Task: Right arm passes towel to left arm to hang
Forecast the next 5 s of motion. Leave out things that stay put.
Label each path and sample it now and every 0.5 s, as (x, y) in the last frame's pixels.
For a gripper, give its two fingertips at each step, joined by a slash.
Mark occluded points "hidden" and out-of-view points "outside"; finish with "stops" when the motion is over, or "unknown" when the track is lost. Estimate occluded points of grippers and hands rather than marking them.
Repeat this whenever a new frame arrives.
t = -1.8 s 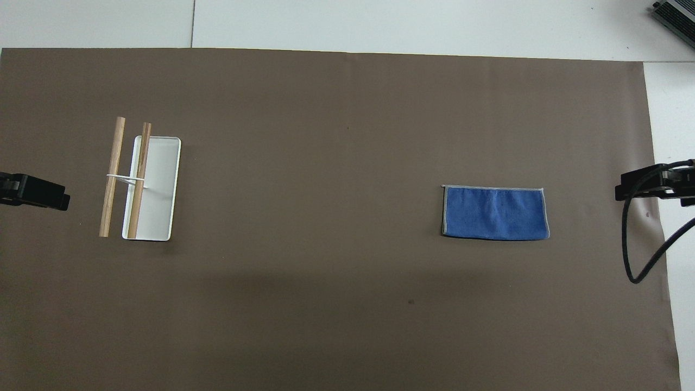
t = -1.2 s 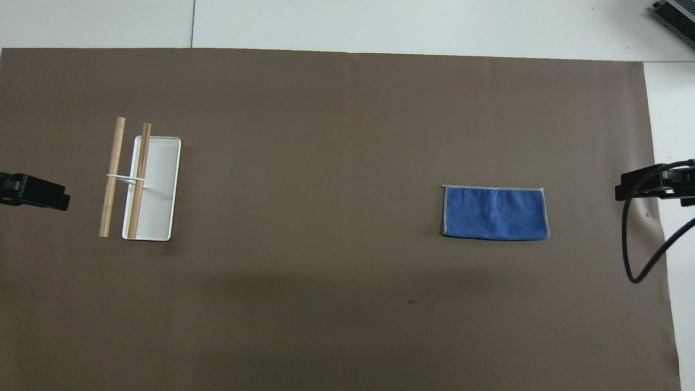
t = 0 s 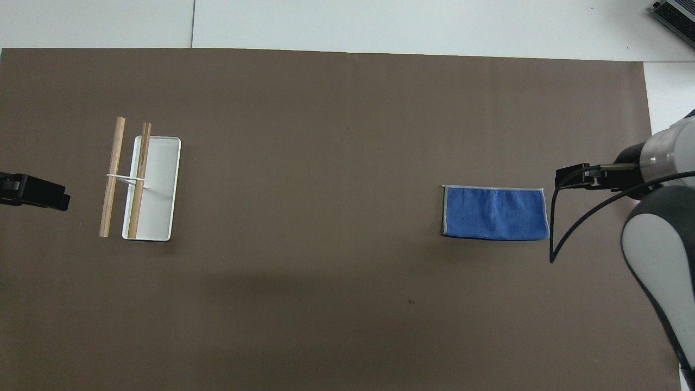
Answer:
blue towel: (495, 213) (495, 213) (495, 213) (495, 213) (495, 213) (492, 210) (487, 207) (480, 197) (439, 164) (391, 156) (330, 156)
robot's left gripper: (61, 202)/outside (61, 202)/outside (61, 202)/outside (61, 202)/outside (61, 202)/outside (61, 202)/outside (61, 202)/outside (61, 202)/outside (61, 202)/outside (67, 207)/(2, 201) (138, 183)/(82, 195)
robot's right gripper: (619, 185)/(565, 183) (541, 187)/(499, 188) (522, 196)/(484, 196) (519, 202)/(481, 201) (517, 203)/(480, 202) (506, 204)/(481, 203) (485, 202)/(484, 202) (475, 177)/(473, 177) (444, 150)/(442, 150) (394, 149)/(393, 149) (349, 148)/(348, 148)

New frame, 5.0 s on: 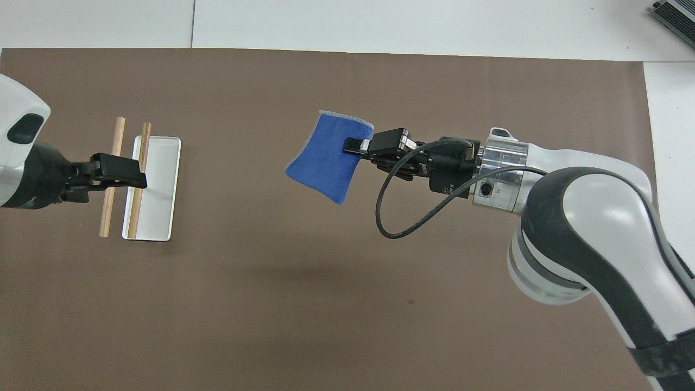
blue towel: (328, 156) (326, 166) (303, 179) (298, 183) (296, 180) (296, 179) (301, 177) (300, 174) (273, 170) (241, 166) (217, 161)
robot's left gripper: (140, 181)/(85, 195) (204, 143)/(166, 180) (259, 157)/(233, 204) (279, 170)/(264, 217) (272, 153)/(266, 193) (288, 156)/(283, 193) (283, 170)/(283, 171) (279, 168)/(279, 169) (261, 160)/(261, 161) (220, 144)/(220, 146) (180, 134)/(180, 135)
robot's right gripper: (348, 149)/(348, 148) (343, 156)/(343, 155) (320, 171)/(319, 170) (311, 173)/(310, 173) (312, 171)/(312, 170) (312, 171)/(312, 170) (313, 170)/(312, 169) (326, 159)/(319, 152) (372, 157)/(344, 143) (447, 140)/(412, 135) (513, 147)/(472, 153)

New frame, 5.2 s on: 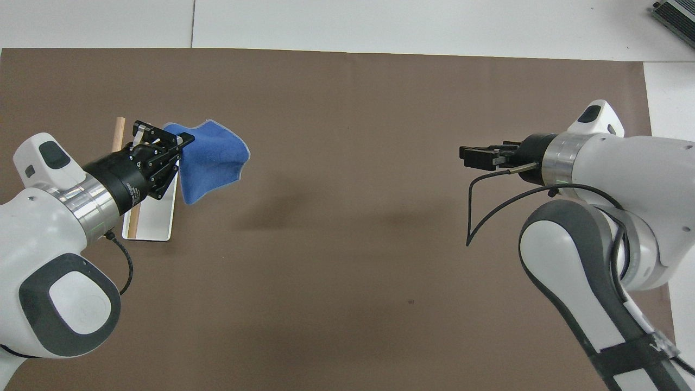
blue towel: (211, 160) (174, 158) (155, 161) (136, 163) (120, 166) (115, 170) (111, 173) (115, 174) (124, 175) (133, 175) (136, 175)
robot's left gripper: (169, 131)/(170, 133) (148, 135)/(148, 136) (126, 139)/(127, 140) (94, 139)/(95, 140) (59, 144)/(60, 145) (55, 156)/(55, 157) (46, 160)/(47, 161) (46, 160)/(53, 167) (24, 152)/(55, 181) (15, 150)/(54, 186) (27, 128)/(63, 170)
robot's right gripper: (530, 150)/(489, 156) (565, 161)/(515, 157) (639, 164)/(581, 155) outside/(653, 164) outside/(656, 178) outside/(641, 191) outside/(637, 191) stops

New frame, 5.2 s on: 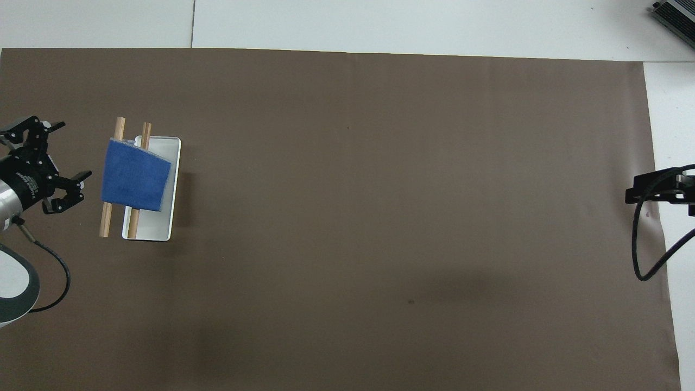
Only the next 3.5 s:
robot's left gripper: (56, 124)/(82, 169) (112, 127)/(109, 173) (134, 152)/(95, 172) (117, 160)/(66, 161) (73, 174)/(12, 166) (67, 196)/(5, 188) (60, 183)/outside (60, 190)/outside

